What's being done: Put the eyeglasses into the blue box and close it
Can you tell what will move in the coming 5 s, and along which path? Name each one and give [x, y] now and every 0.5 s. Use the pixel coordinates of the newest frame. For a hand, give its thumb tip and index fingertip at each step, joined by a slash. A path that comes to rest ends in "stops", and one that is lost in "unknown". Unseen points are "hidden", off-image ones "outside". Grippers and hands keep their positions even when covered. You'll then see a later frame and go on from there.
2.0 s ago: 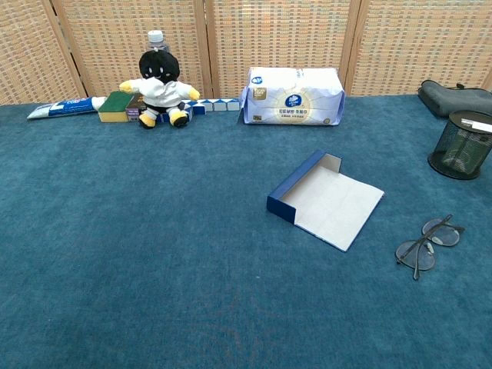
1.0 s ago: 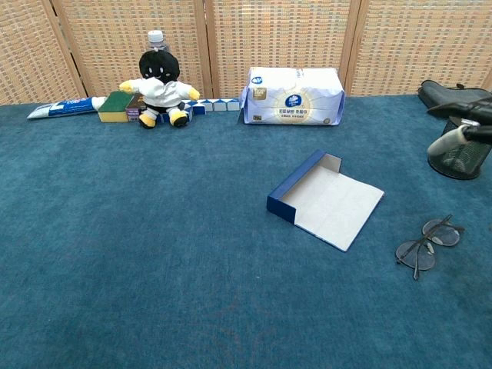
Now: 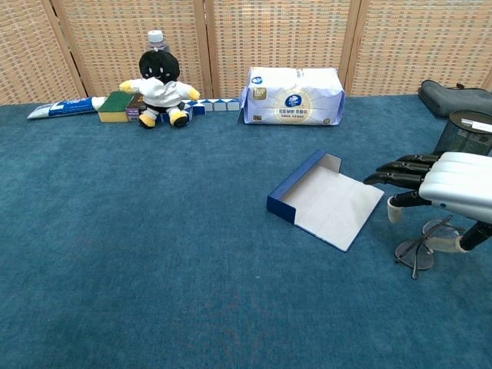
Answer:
black-framed eyeglasses: [427, 244] [427, 244] [436, 244] [427, 233] [396, 209] [354, 195] [331, 191] [316, 189] [306, 183] stops
blue box with flap lid: [323, 198] [323, 198] [323, 198] [323, 198] [323, 198] [323, 198] [323, 198] [319, 197] [311, 190] stops
five-fingered robot hand: [427, 243]/[394, 221] [443, 241]/[410, 222] [445, 246]/[438, 237] [437, 238]/[437, 232] [406, 212]/[405, 205] [366, 195]/[363, 187] [339, 187]/[337, 180] [325, 189]/[318, 178] [325, 185]/[295, 158] [317, 164]/[263, 125] [287, 141]/[261, 135]

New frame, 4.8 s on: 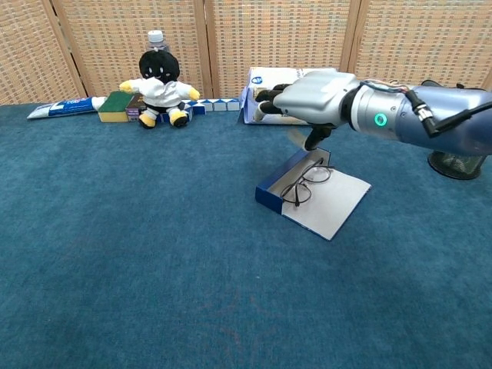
black-framed eyeglasses: [306, 183] [306, 183] [335, 186] [345, 191] [345, 191] [345, 191] [345, 191] [345, 191] [345, 191] [343, 187] [339, 182]
blue box with flap lid: [311, 190] [311, 190] [341, 198] [348, 202] [348, 202] [348, 202] [348, 202] [348, 202] [348, 202] [345, 195] [341, 182]
five-fingered robot hand: [291, 133]/[257, 118] [282, 152]/[268, 161] [342, 149]/[335, 156] [364, 151]/[336, 126] [381, 199]/[335, 147] [372, 241]/[334, 200] [362, 242]/[329, 202] [360, 243]/[327, 204] [358, 244]/[326, 206] [353, 233]/[328, 204] [344, 209]/[332, 193]

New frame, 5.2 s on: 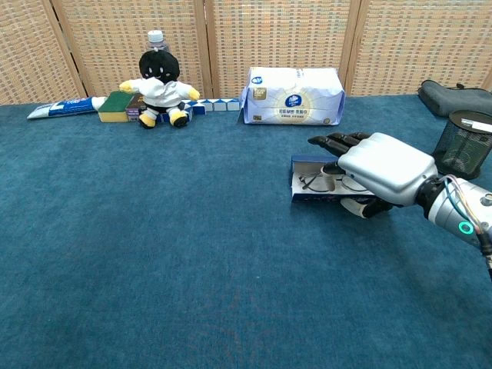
black-framed eyeglasses: [339, 181] [338, 188] [343, 228] [351, 248] [334, 244] [324, 238] stops
blue box with flap lid: [340, 180] [340, 187] [347, 226] [354, 249] [337, 245] [327, 235] [324, 230] stops
five-fingered robot hand: [342, 201]/[331, 189] [346, 202]/[340, 191] [361, 231]/[352, 220] [376, 253]/[363, 244] [358, 246]/[341, 237] [344, 234]/[327, 224] [337, 222]/[321, 212] [329, 224]/[294, 201] [336, 232]/[280, 190] [368, 247]/[292, 199] [349, 244]/[291, 209]

